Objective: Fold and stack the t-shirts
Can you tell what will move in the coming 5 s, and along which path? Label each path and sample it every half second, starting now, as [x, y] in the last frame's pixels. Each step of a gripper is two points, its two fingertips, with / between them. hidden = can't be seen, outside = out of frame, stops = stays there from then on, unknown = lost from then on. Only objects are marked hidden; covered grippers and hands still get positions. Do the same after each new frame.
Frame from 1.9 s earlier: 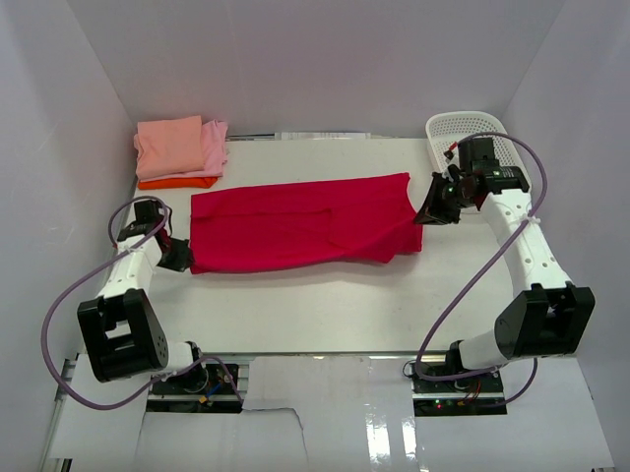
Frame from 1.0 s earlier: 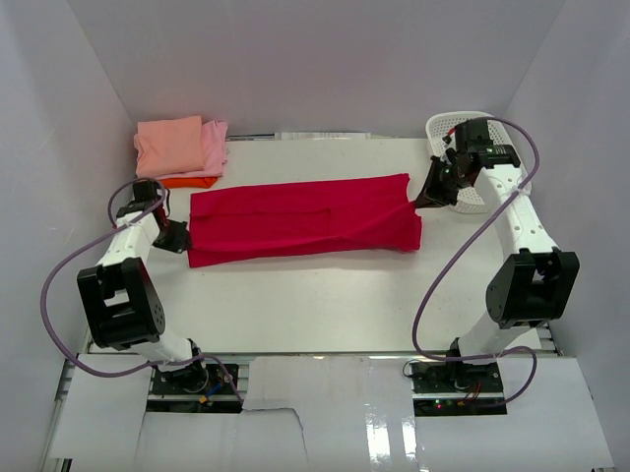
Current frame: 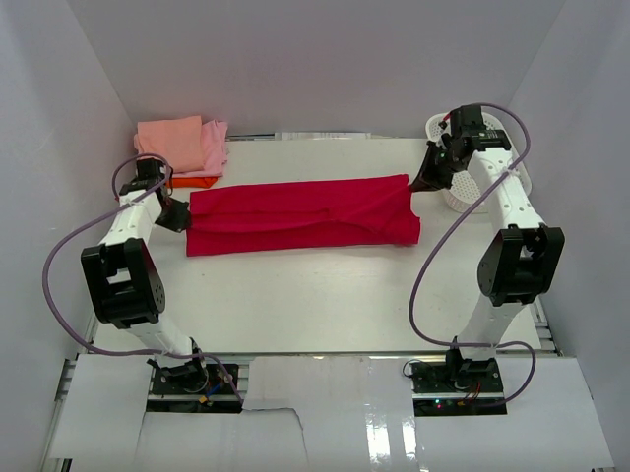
robot's left gripper: [189, 226]/[189, 226] [189, 225]/[189, 225] [191, 219]/[191, 219] [191, 218]/[191, 218] [192, 218]/[192, 218] [192, 218]/[192, 218] [191, 218]/[193, 215] [180, 223]/[191, 198] [164, 191]/[177, 163] [248, 203]/[248, 203] [302, 210]/[302, 210]
robot's right gripper: [412, 189]/[412, 189] [409, 188]/[409, 188] [406, 184]/[406, 184] [402, 182]/[402, 182] [397, 181]/[397, 181] [393, 180]/[393, 180] [394, 176]/[394, 176] [392, 178]/[393, 179] [386, 172]/[398, 178] [375, 184]/[386, 190] [359, 213]/[370, 220]

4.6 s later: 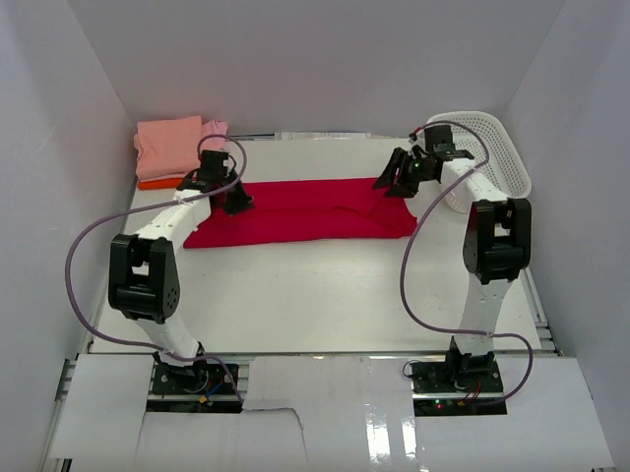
robot's left gripper: [253, 205]/[253, 205] [304, 211]/[304, 211] [338, 216]/[338, 216] [348, 213]/[348, 213] [344, 236]/[344, 236] [344, 237]/[344, 237] [342, 239]/[342, 239] [341, 241]/[341, 241] [342, 222]/[342, 222] [249, 182]/[249, 182] [242, 216]/[242, 216]
robot's right gripper: [373, 188]/[384, 194] [358, 213]/[369, 220] [359, 216]/[370, 222] [361, 213]/[370, 218] [362, 212]/[367, 215] [361, 207]/[361, 207] [347, 185]/[350, 187] [338, 168]/[346, 176] [360, 163]/[372, 169] [369, 231]/[384, 235] [370, 241]/[386, 245]

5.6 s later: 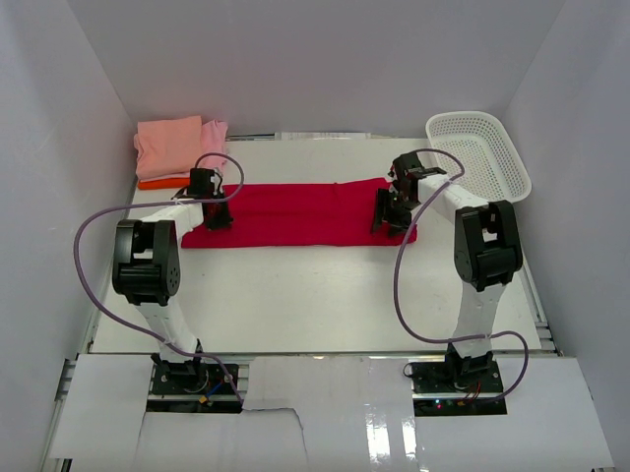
red t-shirt: [299, 214] [299, 211] [300, 221] [298, 236] [301, 252] [315, 258] stops
robot's left gripper: [229, 225]/[229, 225] [227, 225]/[227, 225] [234, 248]/[234, 248] [277, 285]/[277, 285] [297, 313]/[297, 313] [338, 317]/[338, 317] [351, 306]/[351, 306] [326, 205]/[327, 205] [255, 289]/[276, 279] [253, 334]/[273, 323] [250, 352]/[269, 340]
robot's right gripper: [372, 232]/[388, 236] [374, 226]/[389, 230] [372, 209]/[387, 213] [358, 186]/[371, 192] [344, 169]/[355, 176] [335, 158]/[345, 169] [335, 155]/[345, 166] [363, 131]/[375, 142] [380, 267]/[399, 278] [386, 331]/[405, 341] [365, 351]/[386, 360]

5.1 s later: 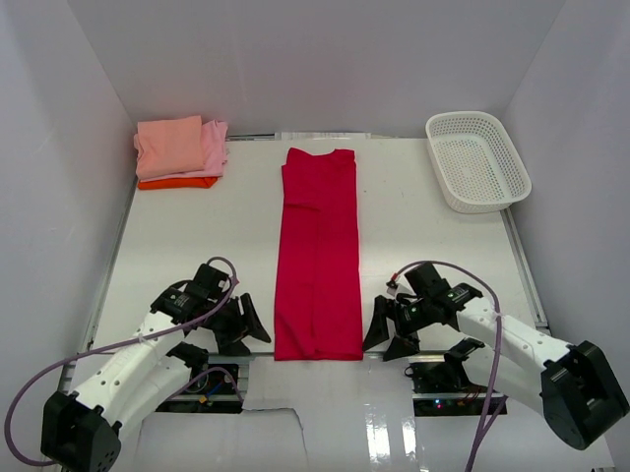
red t-shirt: [319, 259] [319, 259] [319, 259] [319, 259] [319, 259] [319, 259] [319, 259] [319, 259] [319, 253] [319, 239] [319, 233]
robot's left gripper: [251, 351]/[270, 340] [261, 339]/[277, 327] [265, 348]/[281, 337] [266, 348]/[282, 337] [267, 357]/[282, 348] [278, 356]/[287, 351] [283, 355]/[283, 355] [291, 340]/[291, 340] [284, 335]/[284, 335] [281, 304]/[281, 304] [281, 285]/[281, 285]
robot's right gripper: [362, 348]/[382, 358] [353, 338]/[369, 346] [351, 348]/[359, 352] [350, 350]/[354, 352] [349, 349]/[354, 352] [350, 350]/[355, 352] [354, 352]/[354, 352] [349, 350]/[349, 350] [353, 336]/[353, 336] [354, 317]/[354, 317] [354, 295]/[354, 295]

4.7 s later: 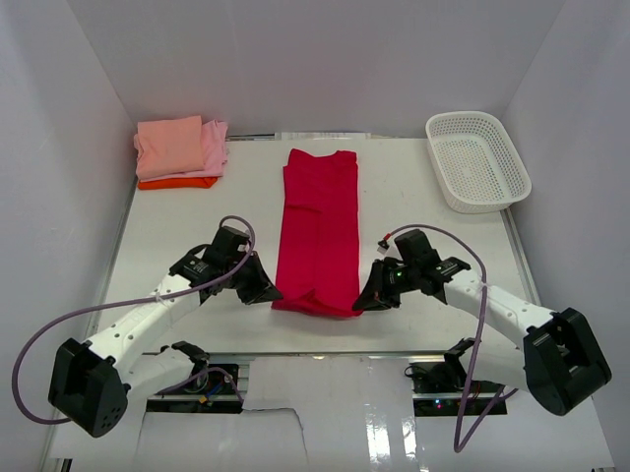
red t-shirt: [319, 235] [319, 231] [319, 227] [319, 222] [319, 221] stops
robot's left gripper: [281, 297]/[281, 297] [281, 276]/[281, 276] [281, 256]/[281, 256] [283, 233]/[283, 233] [286, 232]/[286, 232] [286, 227]/[286, 227] [286, 223]/[286, 223] [288, 224]/[288, 224] [288, 226]/[288, 226] [279, 213]/[290, 204] [277, 201]/[290, 191]
robot's right gripper: [353, 308]/[353, 308] [353, 289]/[353, 289] [353, 268]/[353, 268] [351, 247]/[351, 247] [351, 237]/[351, 237] [350, 233]/[350, 233] [350, 230]/[350, 230] [350, 229]/[350, 229] [348, 225]/[353, 228] [345, 216]/[353, 221] [345, 209]/[352, 214]

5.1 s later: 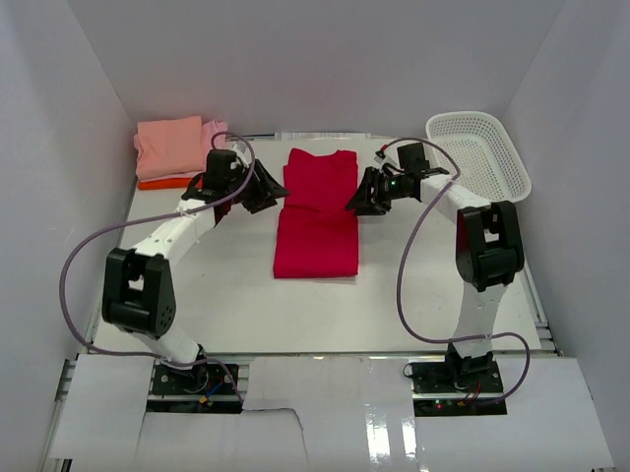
robot's left gripper: [277, 203]/[289, 194] [299, 265]/[299, 265] [325, 268]/[325, 268] [328, 266]/[328, 266] [333, 273]/[333, 273] [333, 276]/[333, 276] [333, 277]/[333, 277] [343, 219]/[349, 217] [268, 278]/[285, 264] [265, 291]/[283, 277] [264, 288]/[282, 274]
robot's right gripper: [345, 208]/[353, 213] [329, 235]/[329, 235] [319, 238]/[319, 238] [316, 235]/[316, 235] [315, 238]/[315, 238] [306, 218]/[306, 218] [330, 169]/[330, 169] [348, 213]/[359, 215] [359, 275]/[375, 283] [354, 274]/[369, 282] [355, 268]/[362, 272]

